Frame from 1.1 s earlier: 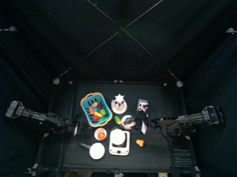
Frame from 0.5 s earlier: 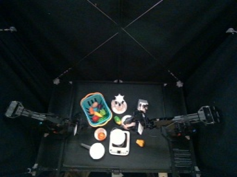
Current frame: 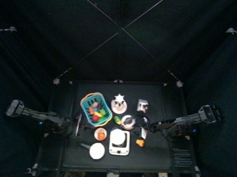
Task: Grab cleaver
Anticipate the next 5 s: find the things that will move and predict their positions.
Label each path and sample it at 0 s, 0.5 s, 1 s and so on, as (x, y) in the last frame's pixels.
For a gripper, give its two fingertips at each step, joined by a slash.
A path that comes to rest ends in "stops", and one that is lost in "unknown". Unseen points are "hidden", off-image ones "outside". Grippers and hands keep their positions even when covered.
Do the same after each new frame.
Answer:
robot's left gripper: (95, 128)/(94, 128) (99, 125)/(98, 130) (103, 129)/(103, 134) (108, 138)/(107, 143) stops
robot's right gripper: (132, 133)/(133, 125) (135, 127)/(137, 120) (144, 121)/(148, 114) (144, 118)/(150, 113) (145, 114)/(151, 110) (140, 112)/(146, 108) (136, 110)/(143, 106) (135, 108)/(142, 105) (136, 106)/(143, 103) (137, 105)/(142, 103) (139, 104)/(142, 102)

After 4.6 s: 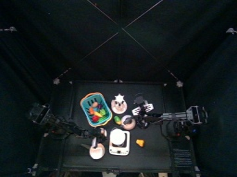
pink toy cleaver: hidden hidden hidden hidden hidden hidden hidden (134, 104) (136, 103) (136, 104) (135, 109)
grey knife block: (143, 105) (142, 105) (142, 105) (141, 105) (140, 105) (138, 104) (135, 103) (133, 102) stops
robot's right gripper: (138, 105)/(143, 103) (138, 104)/(142, 102) (137, 103)/(141, 102) (135, 106)/(143, 103) (137, 106)/(140, 105) (137, 104)/(139, 103) (136, 101)/(139, 100) (134, 101)/(136, 100) (137, 100)/(139, 98) (138, 101)/(140, 100) (139, 103)/(140, 102)

